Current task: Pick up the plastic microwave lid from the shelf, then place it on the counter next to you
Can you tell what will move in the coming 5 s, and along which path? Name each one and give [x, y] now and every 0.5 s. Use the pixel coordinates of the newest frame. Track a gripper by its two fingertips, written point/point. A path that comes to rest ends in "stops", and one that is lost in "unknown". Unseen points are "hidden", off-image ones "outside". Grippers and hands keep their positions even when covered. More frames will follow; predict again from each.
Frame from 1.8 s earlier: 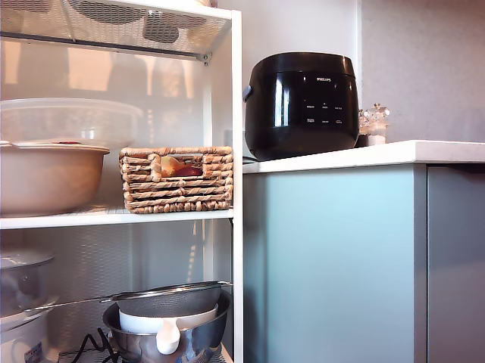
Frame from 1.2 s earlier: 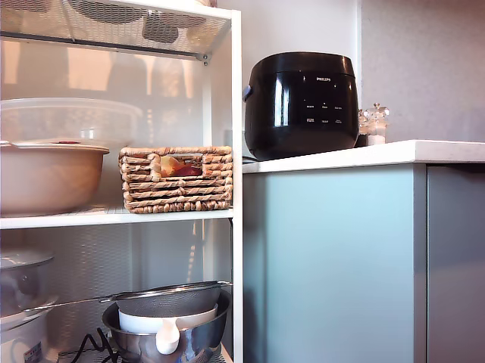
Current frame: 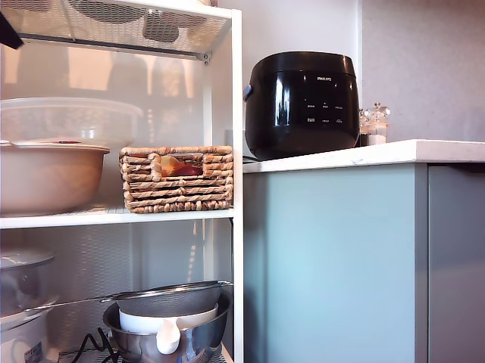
clear plastic microwave lid: [61, 123] [61, 123] [61, 123] [59, 121] [57, 114] [55, 99] [59, 92] [66, 94] [116, 86] [238, 54] [331, 54]
black robot gripper: [17, 48]/[23, 43] [67, 79]/[71, 76] [58, 116]/[61, 113] [50, 129]/[53, 126] [45, 135]/[49, 132] [49, 123]/[53, 121] [59, 110]/[63, 108] [70, 108]/[75, 107] [127, 95]/[131, 95] [245, 46]/[249, 42] [334, 61]/[339, 58]

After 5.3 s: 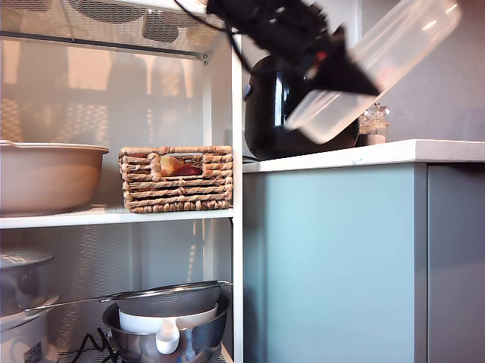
clear plastic microwave lid: [374, 66] [406, 74] [402, 105] [395, 126] stops
black robot gripper: [377, 95]/[380, 92] [403, 111]/[406, 104] [392, 111]/[392, 95] [382, 92]/[383, 72] [350, 78]/[363, 65] [177, 23]/[183, 18] [165, 26]/[170, 21] [111, 34]/[116, 30] outside outside outside

